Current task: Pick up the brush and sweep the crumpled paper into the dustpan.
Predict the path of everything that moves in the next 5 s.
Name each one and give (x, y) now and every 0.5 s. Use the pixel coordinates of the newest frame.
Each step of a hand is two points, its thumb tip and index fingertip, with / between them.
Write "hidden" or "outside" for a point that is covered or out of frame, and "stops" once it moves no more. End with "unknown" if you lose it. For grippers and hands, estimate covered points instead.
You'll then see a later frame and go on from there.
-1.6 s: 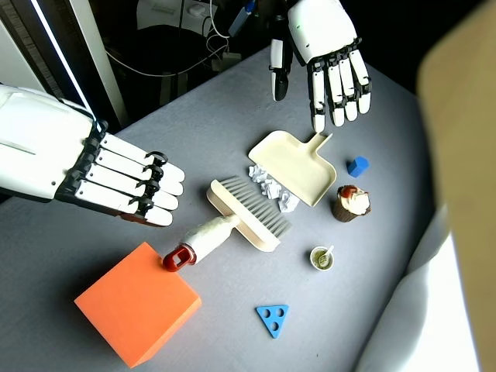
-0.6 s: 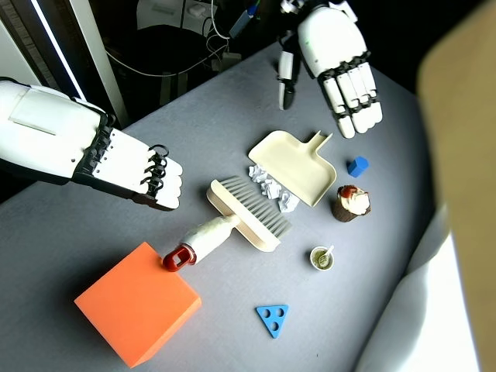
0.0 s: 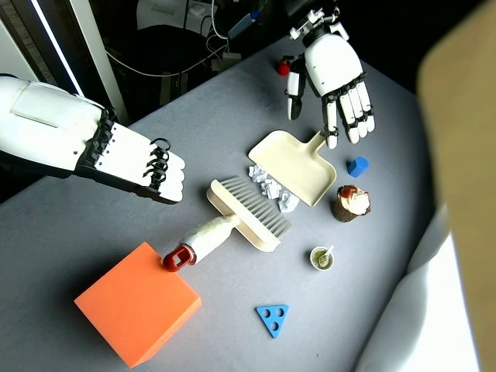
cream dustpan: (294, 166) (294, 166) (294, 166) (294, 166) (289, 162) (286, 157) (292, 159) (300, 164) (300, 167) stops
left robot hand: (107, 172)/(178, 198) (107, 170)/(178, 196) (107, 168)/(178, 195) (107, 167)/(177, 194) (108, 166)/(179, 192) (109, 164)/(179, 190) (112, 163)/(185, 187) (128, 171)/(206, 184) (146, 202)/(223, 204) (162, 220)/(235, 220) (177, 230)/(244, 235)
right robot hand: (293, 116)/(332, 146) (294, 121)/(330, 150) (294, 126)/(329, 153) (293, 130)/(327, 157) (295, 131)/(319, 149) (300, 130)/(314, 141) (306, 131)/(322, 142) (316, 135)/(332, 146) (318, 138)/(333, 149) stops

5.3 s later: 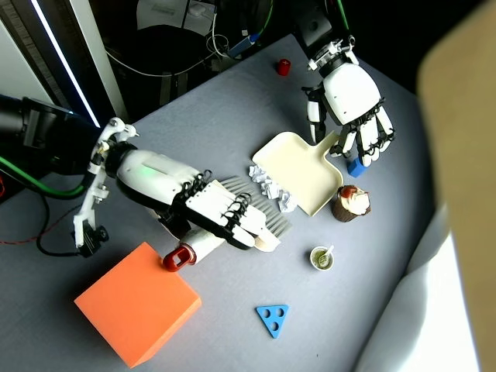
cream hand brush with red handle tip: (234, 221) (234, 221) (225, 219) (216, 217) (208, 237) (208, 232) (222, 209) (233, 195) (244, 189) (247, 196) (272, 173)
large orange block: (138, 305) (138, 305) (137, 306) (135, 308) (129, 322) stops
left robot hand: (188, 238)/(250, 244) (194, 242)/(262, 258) (193, 250)/(231, 264) (193, 258)/(201, 269) (171, 276)/(149, 266) (188, 274)/(159, 248) (206, 258)/(183, 219) (215, 241)/(205, 198) (226, 231)/(225, 191) (227, 237)/(229, 201) (258, 211)/(253, 179)

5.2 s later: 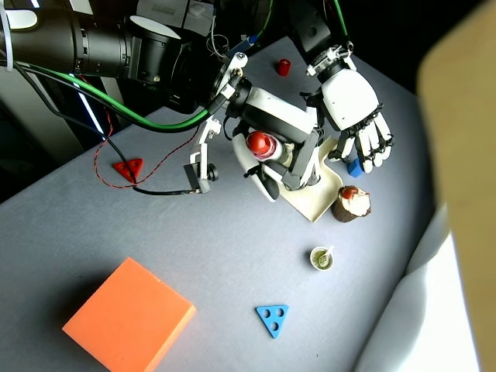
cream hand brush with red handle tip: (284, 160) (277, 150) (271, 162) (277, 180) (288, 163) (289, 155) (285, 156) (275, 163) (241, 182) (215, 195) (200, 202)
left robot hand: (274, 197)/(264, 167) (273, 189)/(258, 157) (266, 205)/(253, 168) (265, 224)/(255, 189) (278, 204)/(268, 172) (283, 196)/(269, 164) (279, 197)/(264, 166) (268, 209)/(251, 178) (231, 222)/(209, 195) (200, 216)/(200, 212) (178, 199)/(219, 227)
right robot hand: (316, 146)/(332, 157) (317, 145)/(332, 157) (317, 145)/(332, 157) (317, 145)/(333, 157) (318, 145)/(333, 157) (318, 145)/(333, 157) (318, 145)/(334, 156) (318, 145)/(335, 156) (319, 145)/(336, 156) (321, 143)/(347, 158) (325, 139)/(365, 161)

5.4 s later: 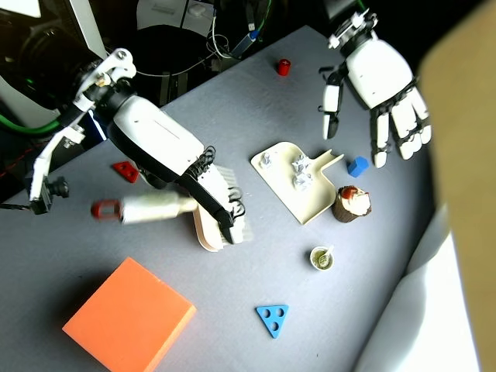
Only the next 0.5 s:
cream hand brush with red handle tip: (188, 207) (188, 222)
left robot hand: (160, 184)/(233, 239) (167, 177)/(243, 214)
right robot hand: (328, 136)/(380, 164) (332, 128)/(391, 157)

